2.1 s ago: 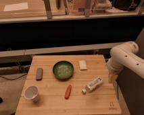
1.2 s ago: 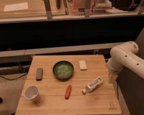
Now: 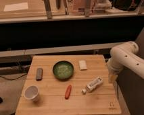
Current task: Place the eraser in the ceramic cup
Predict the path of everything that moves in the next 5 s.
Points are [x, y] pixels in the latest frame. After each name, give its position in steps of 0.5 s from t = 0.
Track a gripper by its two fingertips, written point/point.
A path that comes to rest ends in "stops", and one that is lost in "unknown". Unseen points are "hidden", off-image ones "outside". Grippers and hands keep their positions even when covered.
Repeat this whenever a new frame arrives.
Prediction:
robot's right gripper: [110, 82]/[106, 66] [110, 82]/[106, 67] [110, 82]/[106, 66] [110, 82]/[106, 66] [110, 82]/[106, 66] [110, 82]/[106, 67] [110, 82]/[106, 66] [110, 82]/[106, 66] [100, 79]/[95, 64] [92, 77]/[86, 63] [86, 75]/[78, 62]

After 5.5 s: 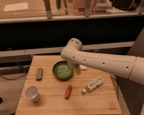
robot's right gripper: [79, 74]/[69, 61] [73, 73]/[62, 61] [69, 72]/[58, 62] [65, 72]/[53, 62] [59, 71]/[50, 66] [54, 69]/[52, 68] [52, 69]/[50, 69] [48, 70]/[47, 69] [46, 70]/[45, 69] [44, 70]/[43, 70] [43, 71]/[42, 70]

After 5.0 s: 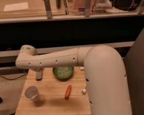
robot's right gripper: [43, 71]/[42, 70] [42, 72]/[41, 71] [39, 74]/[38, 74] [38, 76]/[37, 76] [36, 78]/[35, 77] [41, 78]/[30, 76] [46, 76]/[29, 73] [45, 73]/[29, 72] [45, 72]/[30, 72] [45, 72]/[31, 72] [46, 71]/[32, 70]

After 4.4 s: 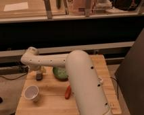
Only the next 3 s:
robot's right gripper: [45, 72]/[31, 72] [46, 71]/[32, 71] [46, 71]/[32, 70] [44, 71]/[34, 71] [41, 72]/[38, 71] [40, 71]/[39, 71] [40, 70]/[40, 70]

